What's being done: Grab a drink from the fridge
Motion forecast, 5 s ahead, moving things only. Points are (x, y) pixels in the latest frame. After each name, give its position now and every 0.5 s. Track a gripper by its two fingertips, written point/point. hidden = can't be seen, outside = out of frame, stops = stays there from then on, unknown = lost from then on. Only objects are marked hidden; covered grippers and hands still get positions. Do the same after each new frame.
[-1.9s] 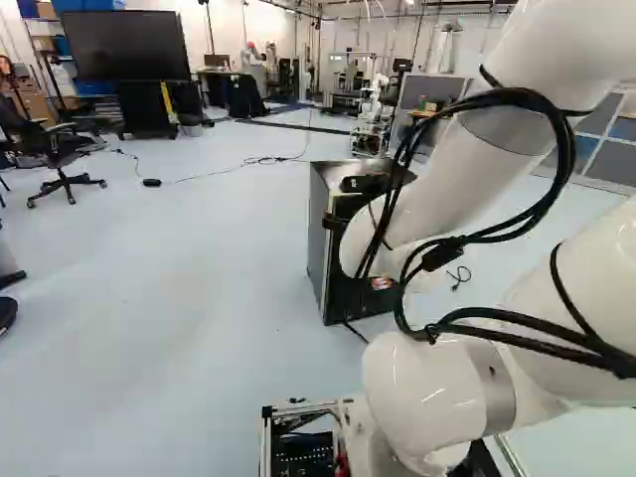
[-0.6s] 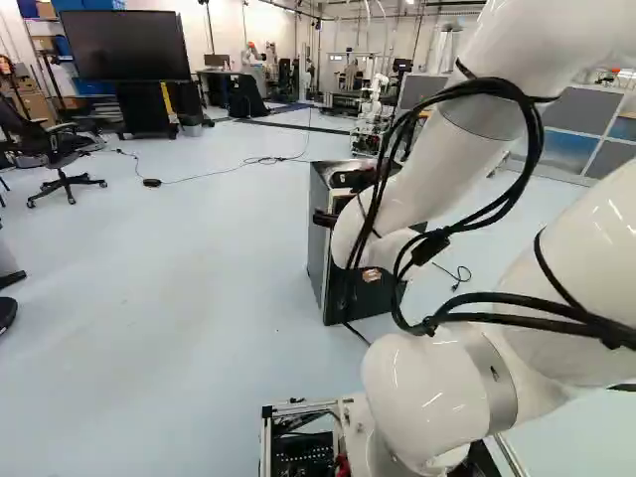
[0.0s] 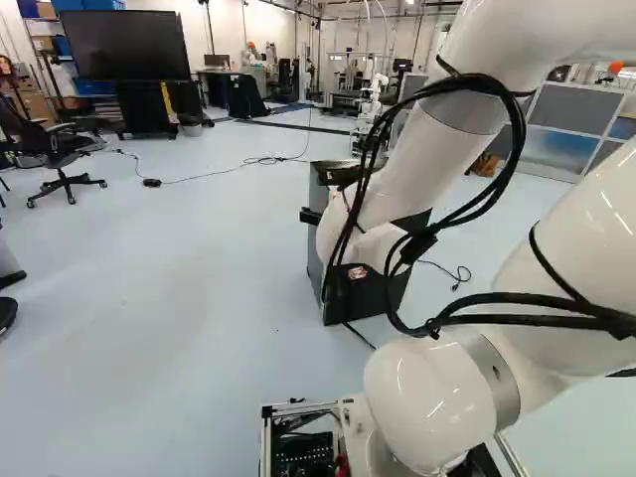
robot's right gripper: (308, 209)/(350, 207) (301, 205)/(344, 205) (300, 197)/(343, 202) (301, 197)/(343, 204) (302, 200)/(345, 208) (302, 203)/(344, 212) (293, 208)/(333, 215) (293, 210)/(330, 219) (298, 211)/(332, 222) (306, 210)/(339, 223) (313, 209)/(345, 223)

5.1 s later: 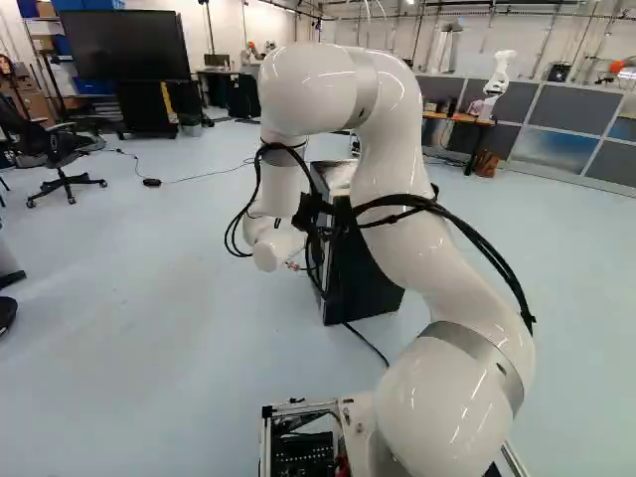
black mini fridge door: (375, 254) (375, 254) (375, 254) (375, 254) (375, 254) (376, 256) (377, 259) (378, 261) (380, 263) (381, 265) (386, 271)
robot's right gripper: (314, 209)/(346, 223) (319, 208)/(350, 223) (324, 208)/(355, 223) (328, 207)/(359, 223) (331, 205)/(362, 221) (334, 203)/(365, 219) (338, 205)/(369, 222) (343, 213)/(376, 231) (342, 220)/(376, 237) (344, 217)/(375, 237) (360, 221)/(390, 244)

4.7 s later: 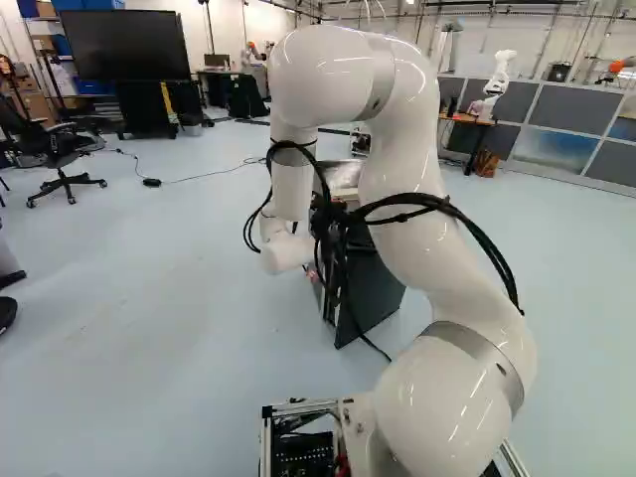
black mini fridge door: (382, 266) (390, 274) (400, 282) (413, 286) (422, 289) (427, 290) (432, 290) (435, 290) (444, 289) (458, 286) (466, 282)
robot's right gripper: (350, 218)/(381, 239) (370, 226)/(399, 251) (402, 242)/(430, 273) (438, 259)/(460, 297) (457, 260)/(472, 300) (463, 258)/(474, 298) (475, 258)/(478, 297) (470, 250)/(473, 287) (467, 233)/(472, 269) (478, 227)/(477, 261) (490, 222)/(484, 256)

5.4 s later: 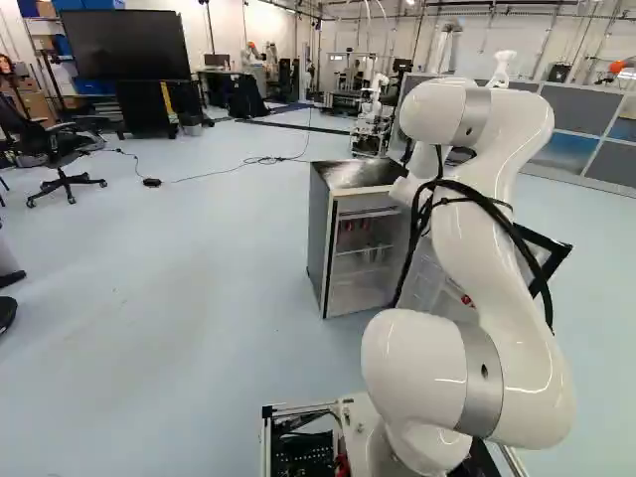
robot's right gripper: (498, 223)/(493, 257) (496, 222)/(500, 257) (487, 217)/(503, 252) (470, 210)/(499, 240) (457, 204)/(493, 230) (444, 201)/(485, 222) (430, 200)/(473, 217) (412, 200)/(455, 212) (388, 198)/(429, 204) (364, 206)/(402, 206) (344, 219)/(379, 214)

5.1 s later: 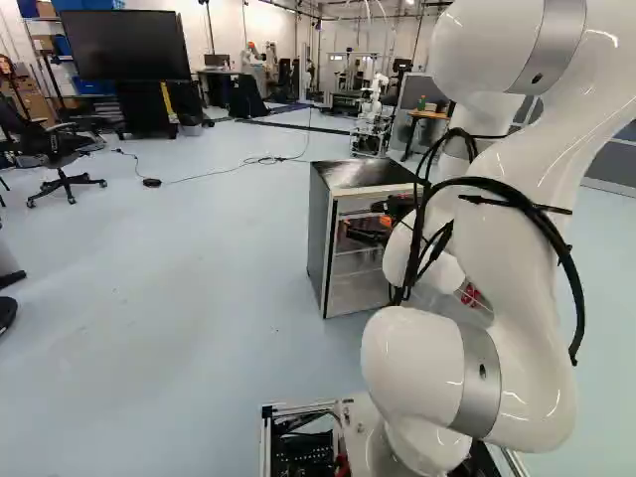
robot's right gripper: (343, 221)/(378, 216) (353, 228)/(386, 225) (358, 233)/(390, 232) (356, 241)/(388, 240) (357, 247)/(388, 246) (356, 249)/(385, 248) (355, 252)/(382, 249) (353, 253)/(378, 248) (353, 252)/(375, 244) (351, 246)/(372, 237) (348, 242)/(368, 232)

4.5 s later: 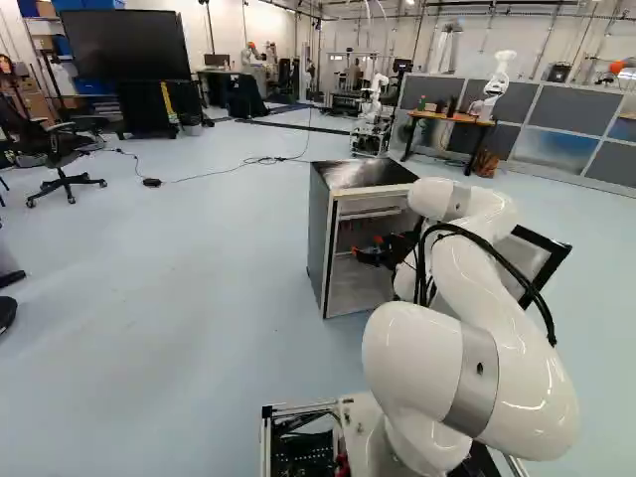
robot's right gripper: (351, 246)/(372, 237) (348, 242)/(368, 232) (344, 242)/(364, 231) (343, 242)/(363, 231) (341, 241)/(361, 230) (338, 241)/(358, 229) (335, 239)/(355, 227) (331, 237)/(351, 224) (328, 236)/(347, 223) (330, 232)/(341, 225) (332, 228)/(339, 224)

